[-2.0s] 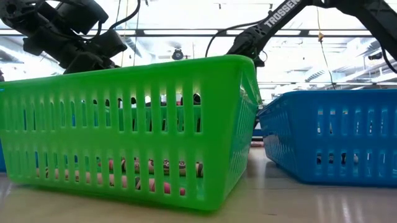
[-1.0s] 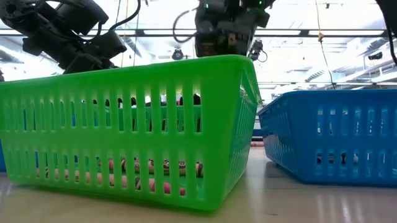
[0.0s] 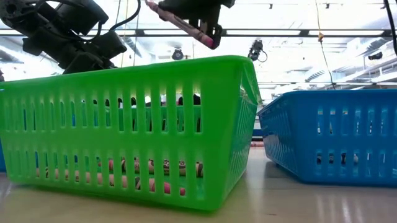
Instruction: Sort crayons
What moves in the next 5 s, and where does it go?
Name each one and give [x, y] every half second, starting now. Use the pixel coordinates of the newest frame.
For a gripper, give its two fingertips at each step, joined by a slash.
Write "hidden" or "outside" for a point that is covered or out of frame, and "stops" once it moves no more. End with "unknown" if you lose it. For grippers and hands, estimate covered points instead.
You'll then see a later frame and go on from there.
bright pink crayon: [180, 24] [180, 37] [175, 64] [173, 87] [171, 114] [169, 142] [167, 170] [166, 176] stops
robot's left gripper: [137, 102]/[134, 103] [137, 102]/[134, 103] [137, 102]/[134, 102] [138, 101]/[135, 101] [138, 100]/[135, 101] [138, 100]/[135, 101] [139, 100]/[136, 100] [139, 99]/[136, 100] [139, 99]/[136, 100] [139, 100]/[136, 100] [143, 95]/[140, 95]
robot's right gripper: [163, 12]/[163, 14] [165, 24]/[165, 26] [164, 50]/[164, 51] [158, 76]/[159, 77] [162, 79]/[164, 85] [166, 50]/[170, 63] [205, 90]/[208, 92] [252, 121]/[252, 118] [261, 129]/[259, 127] [269, 141]/[267, 138] [263, 142]/[261, 139]

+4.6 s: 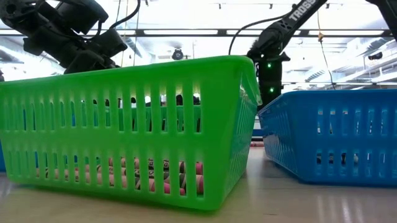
pink crayon: [254, 144] [254, 144] [254, 144] [254, 144] [254, 142] [253, 139] [253, 138] hidden hidden [184, 18] [176, 44]
robot's left gripper: [139, 100]/[136, 100] [142, 94]/[140, 94] stops
robot's right gripper: [268, 141]/[266, 138] [261, 141]/[260, 139] [265, 148]/[263, 146] [273, 148]/[270, 147] [275, 150]/[274, 150] [270, 146]/[270, 146] [252, 132]/[251, 132] [229, 108]/[229, 108] [198, 63]/[198, 64] [179, 20]/[179, 22] [166, 29]/[167, 31]

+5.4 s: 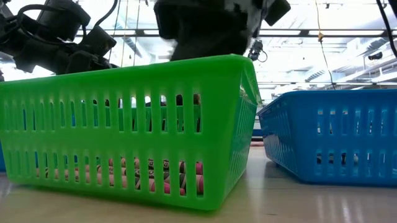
pink crayon: [167, 87] [167, 98] [161, 170] stops
robot's right gripper: [166, 79]/[167, 81] [171, 95]/[172, 100] [171, 72]/[174, 89] [199, 79]/[201, 84] [248, 124]/[247, 122] [263, 137]/[260, 135] [261, 144]/[259, 141] [264, 149]/[262, 148] [265, 147]/[264, 147] [264, 146]/[264, 146] [249, 130]/[249, 130]

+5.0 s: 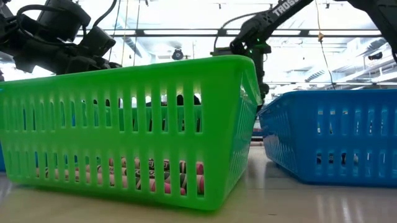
pink crayon: hidden hidden hidden [176, 50] [160, 70] [157, 98] [157, 122] [156, 145] [155, 169] [155, 173] [155, 173]
robot's right gripper: [249, 130]/[249, 130] [233, 112]/[233, 112] [215, 87]/[215, 87] [192, 54]/[192, 55] [178, 72]/[179, 74] [177, 102]/[177, 105] [182, 90]/[185, 104] [193, 86]/[194, 92] [214, 114]/[214, 112] [240, 128]/[239, 126] [255, 141]/[252, 137]

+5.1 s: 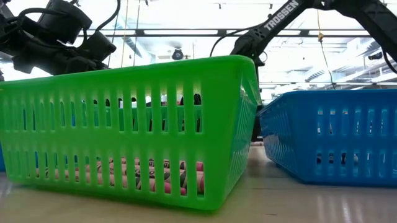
gray crayon: hidden hidden hidden hidden hidden hidden [262, 81] [284, 63] [296, 78] hidden [335, 157]
robot's left gripper: [138, 98]/[136, 98] [138, 99]/[135, 100] [138, 99]/[135, 100] [138, 99]/[135, 100] [138, 99]/[135, 100] [138, 100]/[135, 101] [138, 100]/[135, 100] [144, 85]/[142, 85] [151, 59]/[152, 60] [151, 61]/[153, 61] [157, 68]/[158, 68]
robot's right gripper: [253, 141]/[250, 138] [255, 147]/[252, 145] [257, 148]/[255, 147] [255, 146]/[255, 146] [254, 142]/[254, 142] [256, 118]/[255, 118] [270, 84]/[270, 84] [297, 67]/[297, 68] [311, 84]/[311, 85] [335, 108]/[334, 108] [328, 108]/[322, 111]

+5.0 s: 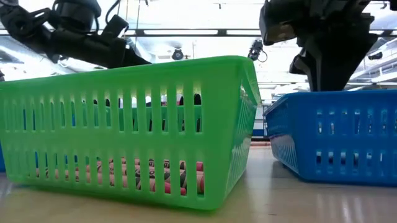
pink crayon: [260, 144] [260, 144] [260, 144] [260, 144] [260, 144] [260, 144] [260, 144] [259, 144] hidden hidden [200, 101]
robot's left gripper: [157, 68]/[158, 68] [156, 74]/[157, 73] [155, 77]/[156, 77] [152, 82]/[153, 84] [152, 82]/[153, 84] [152, 83]/[153, 84] [152, 83]/[153, 84] [152, 83]/[153, 85] [152, 83]/[153, 85] [151, 84]/[153, 85] [150, 87]/[152, 87]
robot's right gripper: [328, 108]/[322, 111] [306, 107]/[303, 105] [271, 128]/[270, 125] [257, 135]/[256, 134] [255, 136]/[255, 136] [256, 143]/[257, 142] [265, 147]/[264, 146] [259, 146]/[259, 146] [248, 136]/[248, 136] [225, 114]/[225, 115] [208, 90]/[208, 91]

